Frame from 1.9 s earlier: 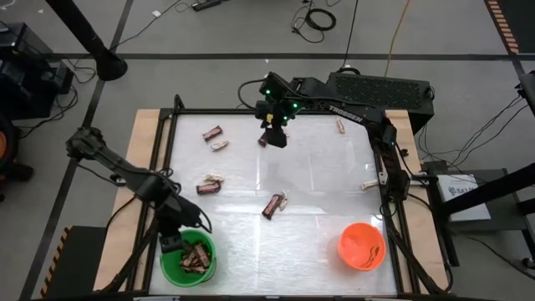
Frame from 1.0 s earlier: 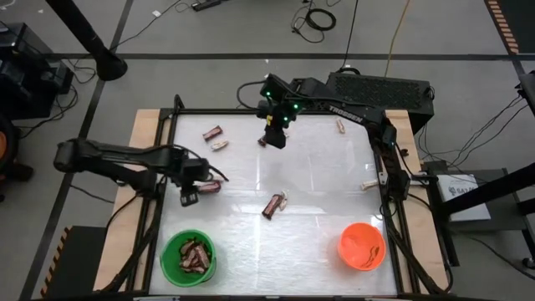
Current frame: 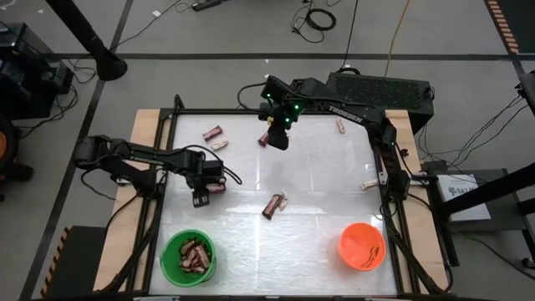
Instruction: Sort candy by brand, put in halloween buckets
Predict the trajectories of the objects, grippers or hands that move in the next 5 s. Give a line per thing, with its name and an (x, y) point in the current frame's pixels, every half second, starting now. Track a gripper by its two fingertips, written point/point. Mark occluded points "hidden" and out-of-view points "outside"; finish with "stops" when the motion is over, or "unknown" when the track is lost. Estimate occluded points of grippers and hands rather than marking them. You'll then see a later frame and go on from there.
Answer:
brown candy bar: (213, 188) (212, 190) (211, 192) (203, 217) (194, 242) (188, 257) stops
robot's left gripper: (202, 187)/(204, 194) (205, 189)/(205, 190) (201, 196)/(201, 196) (181, 249)/(181, 249) (178, 254)/(179, 257) (192, 229)/(191, 233) (209, 145)/(209, 149) (206, 129)/(208, 132) (218, 144)/(219, 147) (225, 147)/(226, 150) (225, 154)/(226, 158)
robot's right gripper: (267, 142)/(269, 134) (267, 142)/(268, 133) (268, 143)/(269, 134) (276, 155)/(276, 147) (274, 167)/(273, 158) (277, 170)/(278, 161) (277, 178)/(280, 170) (269, 162)/(271, 151) (280, 178)/(276, 170) (284, 199)/(278, 191) (281, 201)/(277, 192)

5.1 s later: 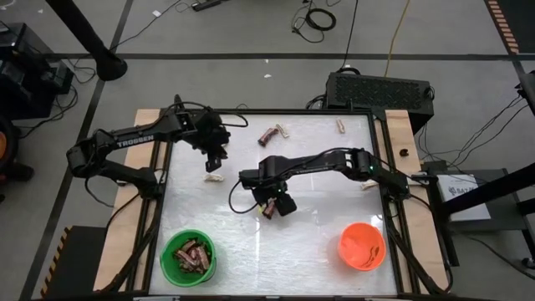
brown candy bar: (273, 207) (272, 207) (267, 208) (262, 208) (261, 207) (261, 207) (261, 206) (263, 202) (265, 195) stops
robot's left gripper: (226, 155)/(227, 158) (229, 156)/(229, 159) (230, 154)/(231, 158) (231, 154)/(231, 157) (230, 154)/(231, 158) (230, 153)/(231, 156) (231, 153)/(231, 156) (231, 152)/(232, 155) (241, 162)/(240, 165) (256, 171)/(254, 177) (262, 178)/(257, 189)
robot's right gripper: (282, 202)/(278, 192) (283, 200)/(280, 193) (280, 197)/(280, 197) (272, 195)/(272, 195) (266, 198)/(263, 193) (272, 204)/(266, 192) (272, 199)/(268, 192) (270, 198)/(270, 198) (269, 178)/(269, 178) (283, 173)/(283, 173) (290, 178)/(290, 178)

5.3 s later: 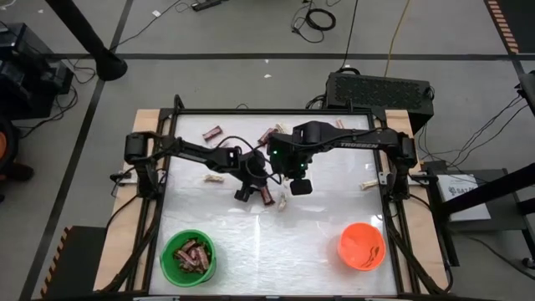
brown candy bar: (265, 193) (264, 193) (261, 186) (245, 196) (222, 221) (199, 246) (199, 245) (199, 245) (199, 245) (199, 244) (200, 241)
robot's left gripper: (263, 180)/(259, 191) (262, 184)/(259, 190) (259, 183)/(259, 183) (227, 178)/(227, 178) (190, 230)/(190, 230) (182, 242)/(182, 246) (181, 236)/(180, 241) (210, 160)/(212, 165) (204, 140)/(208, 143) (203, 140)/(208, 145) (206, 129)/(216, 139)
robot's right gripper: (289, 178)/(289, 178) (289, 174)/(289, 174) (289, 166)/(289, 166) (283, 161)/(283, 161) (279, 164)/(279, 164) (278, 164)/(278, 164) (276, 163)/(276, 163) (279, 165)/(279, 165) (280, 178)/(280, 178) (278, 180)/(278, 180) (278, 175)/(278, 175)

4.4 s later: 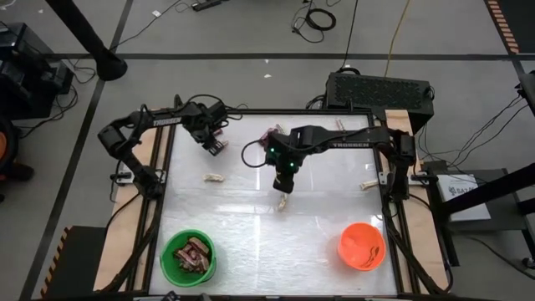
brown candy bar: (213, 134) (213, 134) (212, 135) (213, 134) (213, 134) (213, 135) (212, 138) (208, 156) (194, 198) (192, 219) (191, 241)
robot's left gripper: (203, 142)/(208, 146) (204, 132)/(213, 142) (214, 133)/(226, 141) (200, 137)/(212, 145) (200, 136)/(211, 143) (201, 136)/(209, 140) (202, 142)/(202, 142) (202, 164)/(202, 164) (186, 207)/(186, 207) (176, 248)/(176, 248) (176, 251)/(176, 252)
robot's right gripper: (279, 180)/(279, 180) (278, 176)/(278, 176) (278, 172)/(278, 172) (278, 172)/(278, 172) (277, 169)/(277, 169) (276, 169)/(276, 169) (276, 169)/(276, 169) (268, 161)/(268, 161) (268, 147)/(268, 147) (269, 144)/(269, 144) (272, 148)/(272, 148)

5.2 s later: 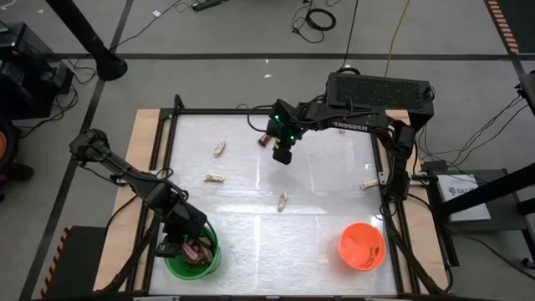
brown candy bar: (267, 136) (267, 136) (267, 136) (267, 136) (267, 136) (267, 136) (267, 136) (267, 136) (267, 136) (259, 148) (238, 177)
robot's left gripper: (178, 249)/(178, 250) (182, 246)/(181, 246) (178, 248)/(177, 254) (231, 177)/(230, 184) (262, 139)/(264, 145) (265, 125)/(272, 137) (261, 133)/(270, 141) (258, 139)/(267, 148) (256, 144)/(261, 148) (255, 147)/(255, 147) (223, 178)/(223, 178)
robot's right gripper: (274, 150)/(274, 150) (274, 150)/(274, 150) (274, 150)/(274, 150) (288, 156)/(288, 156) (310, 160)/(310, 160) (319, 160)/(319, 160) (317, 167)/(317, 167) (317, 168)/(317, 168) (316, 168)/(316, 168) (316, 168)/(316, 168) (309, 163)/(309, 163)

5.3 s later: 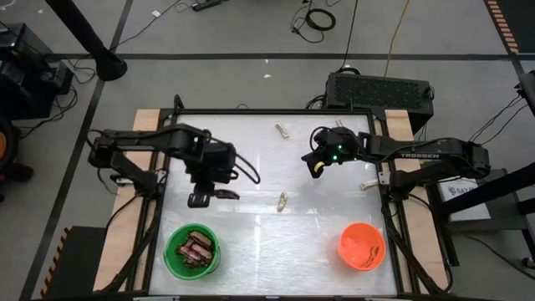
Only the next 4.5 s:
brown candy bar: (226, 194) (201, 230) (195, 245) (198, 247) stops
robot's left gripper: (211, 193)/(211, 194) (176, 228)/(176, 229) (180, 234)/(180, 235) (178, 226)/(171, 236) (204, 221)/(200, 232) (212, 216)/(210, 227) (217, 207)/(216, 219) (236, 160)/(238, 172) (248, 163)/(250, 171) (254, 157)/(255, 166)
robot's right gripper: (301, 159)/(301, 159) (296, 174)/(296, 174) (294, 185)/(294, 185) (287, 198)/(289, 197) (283, 196)/(287, 195) (283, 199)/(287, 197) (278, 201)/(278, 201) (310, 210)/(310, 210) (354, 245)/(354, 245) (370, 242)/(371, 240)

